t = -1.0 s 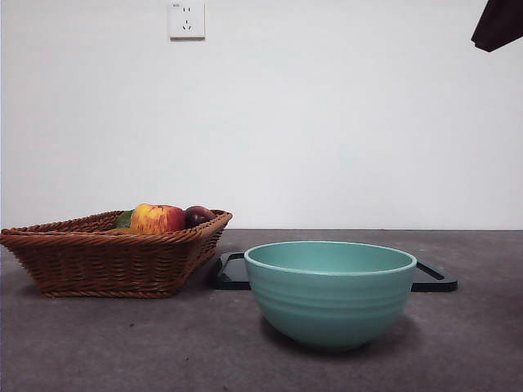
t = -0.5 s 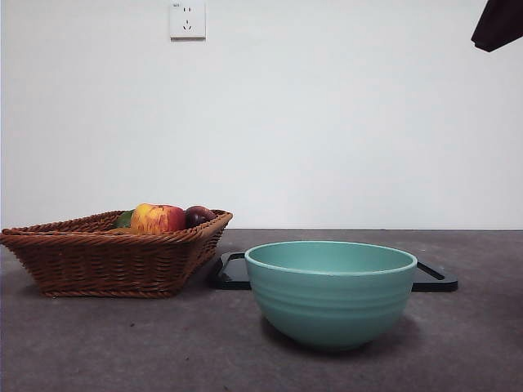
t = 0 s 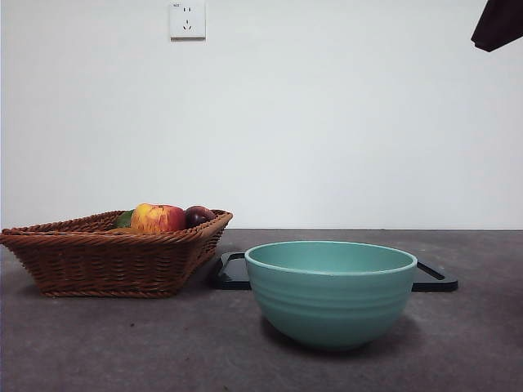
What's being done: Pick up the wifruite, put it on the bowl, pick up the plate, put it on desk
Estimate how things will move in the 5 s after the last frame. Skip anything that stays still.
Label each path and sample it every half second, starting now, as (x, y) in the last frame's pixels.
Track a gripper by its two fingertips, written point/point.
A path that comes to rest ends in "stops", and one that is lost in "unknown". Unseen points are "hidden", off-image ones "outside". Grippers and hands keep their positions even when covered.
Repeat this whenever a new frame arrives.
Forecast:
black robot gripper: (474, 42)/(488, 51) (471, 34)/(483, 42) (457, 1)/(464, 7) outside outside outside outside outside outside outside outside

